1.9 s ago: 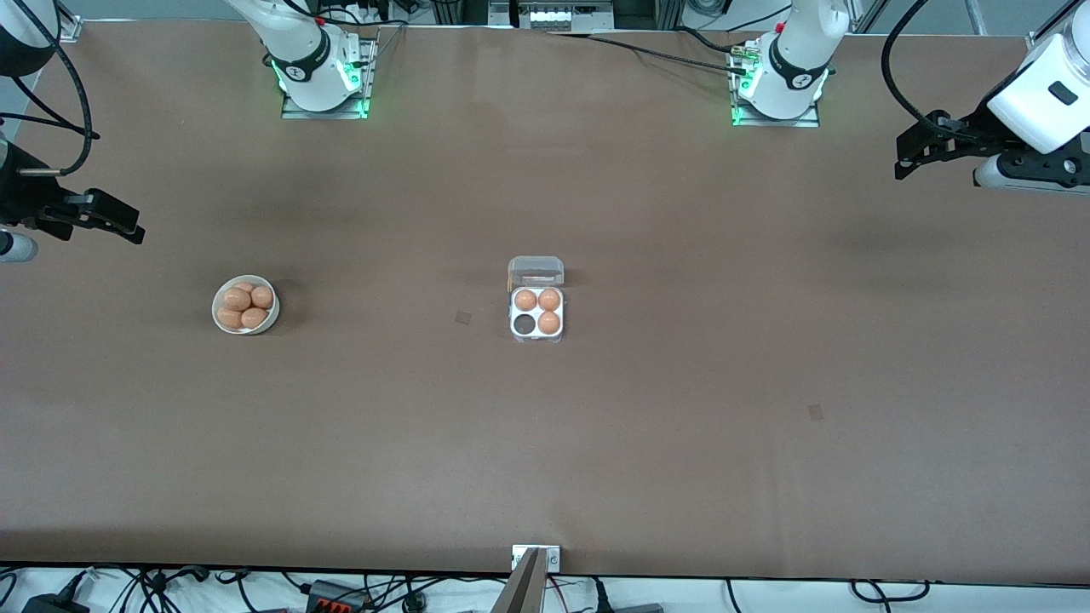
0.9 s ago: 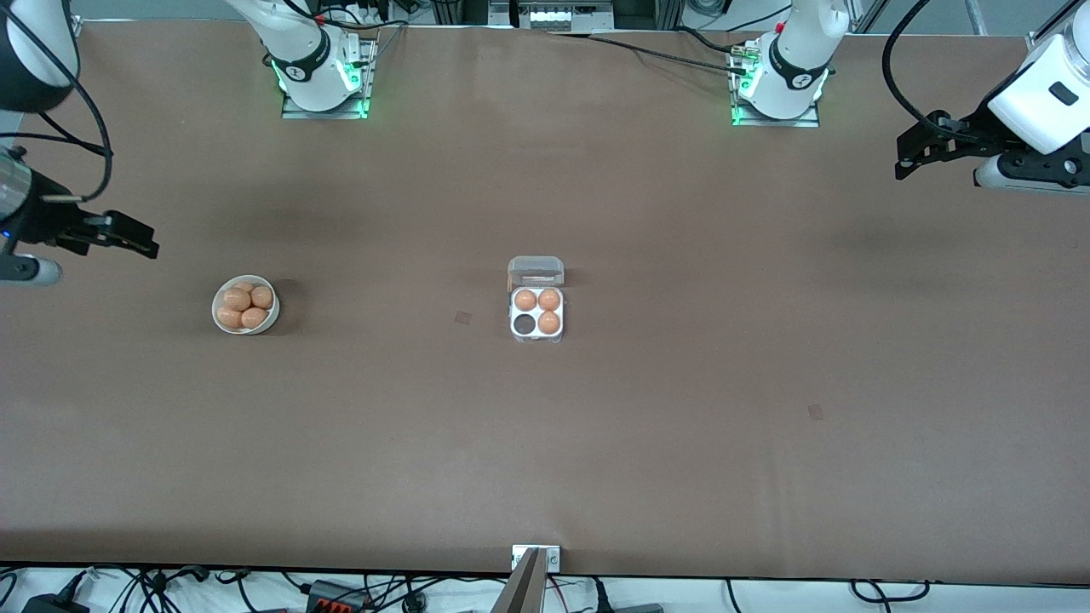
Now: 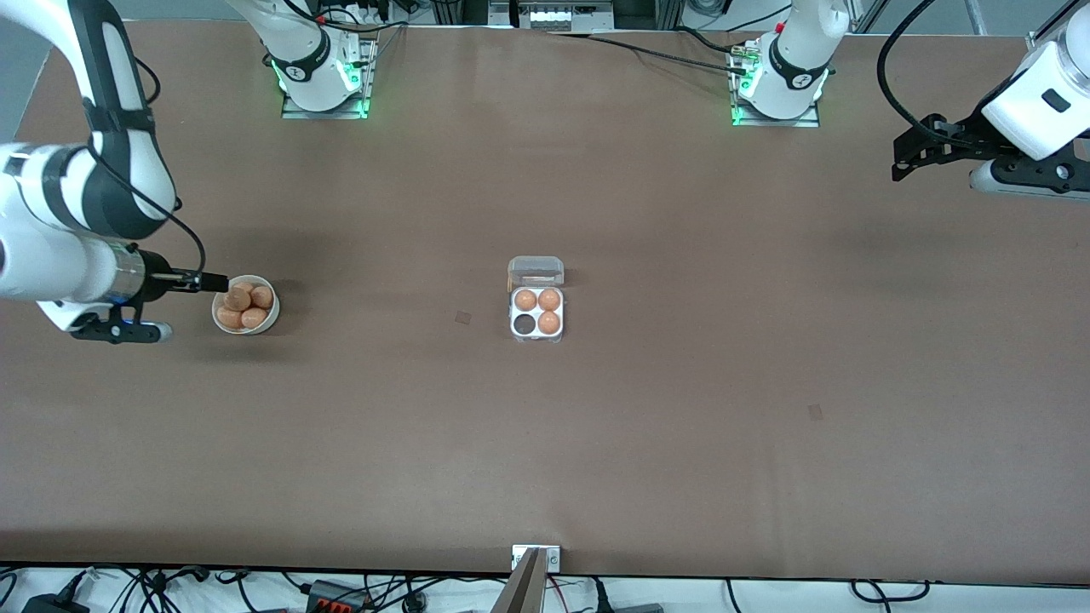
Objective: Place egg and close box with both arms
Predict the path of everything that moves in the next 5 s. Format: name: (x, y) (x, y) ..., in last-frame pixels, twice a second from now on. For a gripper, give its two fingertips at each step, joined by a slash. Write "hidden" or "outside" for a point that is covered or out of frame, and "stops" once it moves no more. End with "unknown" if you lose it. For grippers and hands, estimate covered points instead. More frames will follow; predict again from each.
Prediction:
brown egg: (237, 300) (237, 300) (237, 300) (237, 300) (237, 300) (229, 304) (282, 308) (382, 310) (481, 313) (513, 317) (522, 322)
robot's right gripper: (171, 284)/(221, 287) (197, 294)/(243, 298) (206, 296)/(245, 300) (218, 296)/(242, 298) (219, 297)/(241, 298) (208, 299)/(231, 300) (270, 326)/(296, 320) (391, 348)/(415, 338) (463, 340)/(486, 332) (503, 321)/(525, 314) (506, 319)/(527, 313)

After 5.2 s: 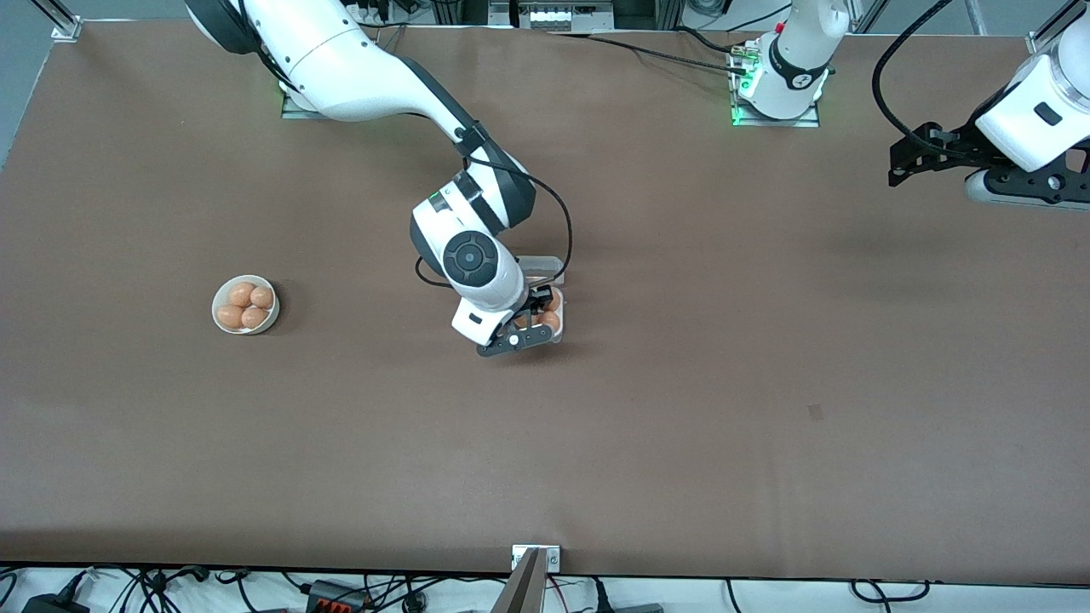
robot's left gripper: (893, 180)/(964, 187) (890, 184)/(961, 191) (890, 187)/(958, 193) (908, 190)/(927, 192) (911, 187)/(912, 187) (829, 158)/(830, 158) (720, 198)/(721, 198) (629, 191)/(630, 191) (579, 210)/(580, 210) (539, 208)/(539, 208) (529, 232)/(529, 232)
robot's right gripper: (509, 318)/(531, 312) (502, 319)/(537, 311) (475, 329)/(524, 323) (351, 324)/(410, 327) (221, 340)/(282, 349) (109, 332)/(170, 346) (35, 297)/(102, 305) (77, 264)/(141, 269) (76, 253)/(140, 257) stops

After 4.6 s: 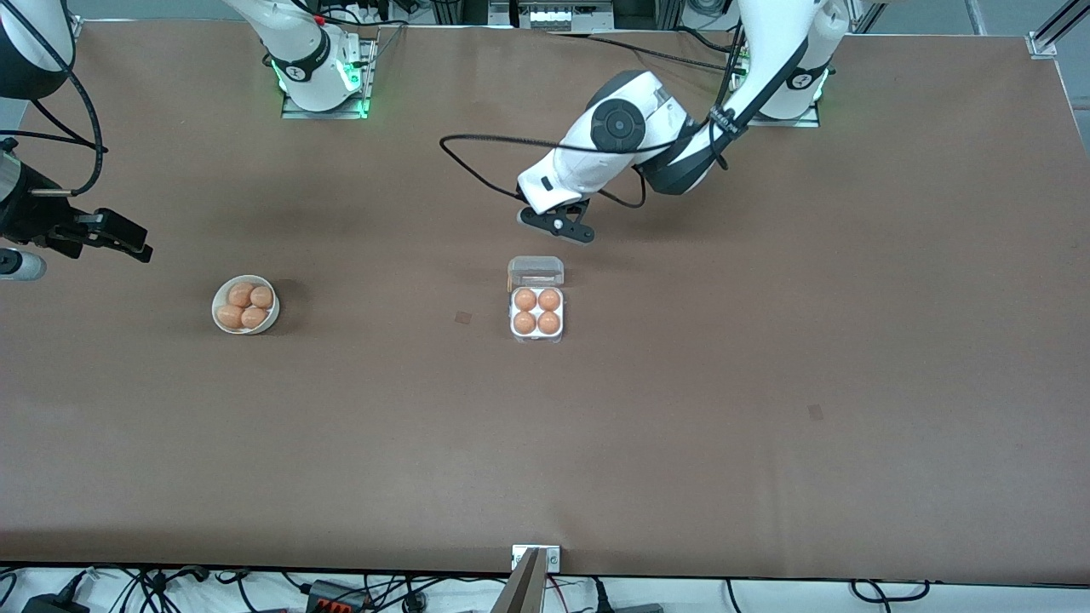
robot's left gripper: (537, 210)/(537, 210) (529, 234)/(530, 234) (531, 256)/(531, 256) (537, 296)/(538, 296) (561, 280)/(561, 280) (651, 225)/(661, 227) (740, 222)/(792, 235) (789, 198)/(858, 210) (861, 181)/(935, 185) (878, 176)/(950, 176) (878, 198)/(948, 198)

